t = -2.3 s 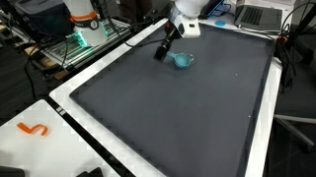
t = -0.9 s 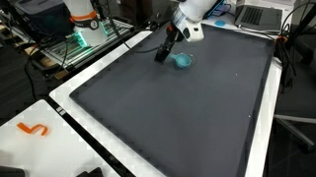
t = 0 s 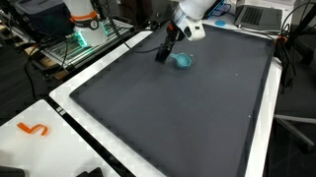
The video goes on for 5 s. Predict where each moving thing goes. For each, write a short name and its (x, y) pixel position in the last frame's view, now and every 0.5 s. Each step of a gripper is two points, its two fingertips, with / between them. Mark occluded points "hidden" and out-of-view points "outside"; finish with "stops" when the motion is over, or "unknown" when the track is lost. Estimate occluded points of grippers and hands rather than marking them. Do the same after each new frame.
blue measuring scoop: (181, 59) (181, 59) (182, 56) (188, 46) (195, 31) (202, 15) (207, 8) (207, 12) (207, 16) (208, 18) (209, 20)
gripper: (160, 59)/(162, 52) (161, 58)/(163, 50) (161, 55)/(163, 48) (164, 48)/(166, 40) (171, 32)/(171, 26) (180, 15)/(179, 10) (186, 8)/(183, 5) (188, 11)/(184, 10) (189, 16)/(185, 15) (191, 17)/(187, 17) (191, 19)/(188, 19)

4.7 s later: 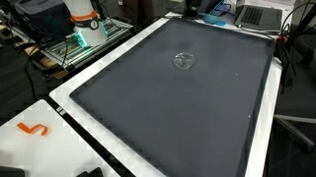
blue measuring scoop: (209, 19) (210, 20) (210, 21) (213, 21) (218, 20) (223, 19) (230, 17) (237, 15) (242, 16) (240, 19) (232, 23)
gripper: (191, 18)/(187, 17) (191, 20)/(188, 20) (192, 21)/(188, 20) (194, 21)/(191, 20) (199, 20)/(195, 20) (201, 20)/(199, 19) (205, 19)/(204, 16) (209, 19)/(210, 14) (209, 22)/(213, 13) (206, 26)/(212, 15) (199, 32)/(204, 19)

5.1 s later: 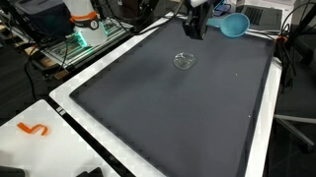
blue measuring scoop: (230, 25) (219, 31) (210, 36) (203, 38) (198, 41) (194, 43) (193, 43) (195, 43) (198, 43) (200, 41) (204, 37)
gripper: (197, 33)/(202, 19) (189, 38)/(194, 25) (181, 43)/(185, 30) (176, 45)/(180, 32) (172, 47)/(175, 34) (170, 48)/(173, 36) (169, 48)/(172, 36) (171, 49)/(174, 37) (174, 49)/(177, 37) (176, 48)/(179, 37) (179, 44)/(182, 34)

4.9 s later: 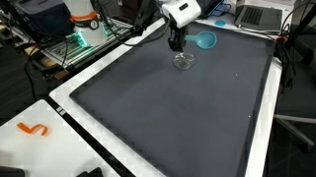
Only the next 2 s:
blue measuring scoop: (202, 39) (207, 32) (214, 18) hidden hidden
gripper: (178, 46)/(181, 36) (181, 39)/(184, 29) (186, 26)/(188, 18) (192, 7)/(193, 1) outside

